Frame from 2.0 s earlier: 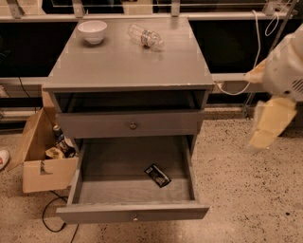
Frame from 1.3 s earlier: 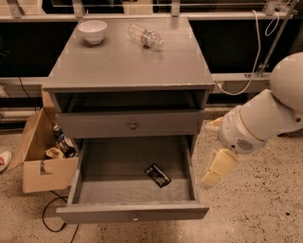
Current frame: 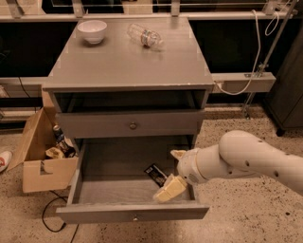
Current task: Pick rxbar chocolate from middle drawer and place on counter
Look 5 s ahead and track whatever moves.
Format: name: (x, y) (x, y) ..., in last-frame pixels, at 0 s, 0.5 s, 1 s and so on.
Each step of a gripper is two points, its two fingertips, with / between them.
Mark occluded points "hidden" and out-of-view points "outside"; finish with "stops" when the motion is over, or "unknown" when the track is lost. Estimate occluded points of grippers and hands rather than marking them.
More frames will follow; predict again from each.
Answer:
robot gripper: (171, 152)/(155, 199) (170, 150)/(155, 195) (169, 149)/(155, 192) (169, 149)/(156, 188) (171, 150)/(156, 186) (171, 152)/(155, 183) (171, 156)/(154, 184) (169, 160)/(152, 186) (166, 163)/(148, 189) (163, 165)/(149, 184) (160, 168)/(151, 178)

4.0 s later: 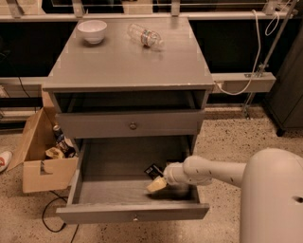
black rxbar chocolate bar: (158, 176) (158, 176) (158, 176) (152, 181) (151, 178) (155, 169) (158, 160) (161, 152) (165, 146) (171, 138) (181, 125)
robot gripper: (166, 163)/(148, 189) (163, 165)/(149, 184) (160, 168)/(151, 178) (154, 172)/(146, 183) (152, 170)/(145, 181) (155, 160)/(150, 172) (158, 150)/(154, 164) (161, 142)/(158, 157) (164, 137)/(161, 153) (170, 128)/(167, 145) (179, 114)/(176, 132)

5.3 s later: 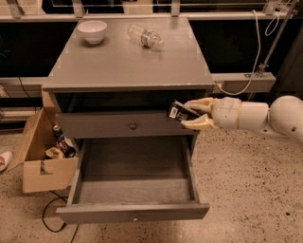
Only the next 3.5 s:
black rxbar chocolate bar: (186, 116) (183, 99) (178, 74) (170, 56) (160, 47) (157, 46) (153, 46) (153, 42)
robot gripper: (185, 104)/(181, 123) (181, 88)/(178, 107) (178, 62)/(176, 82) (171, 44)/(168, 62) (160, 35)/(158, 52) (156, 35)/(153, 51) (151, 35)/(149, 50) (155, 28)/(150, 47)

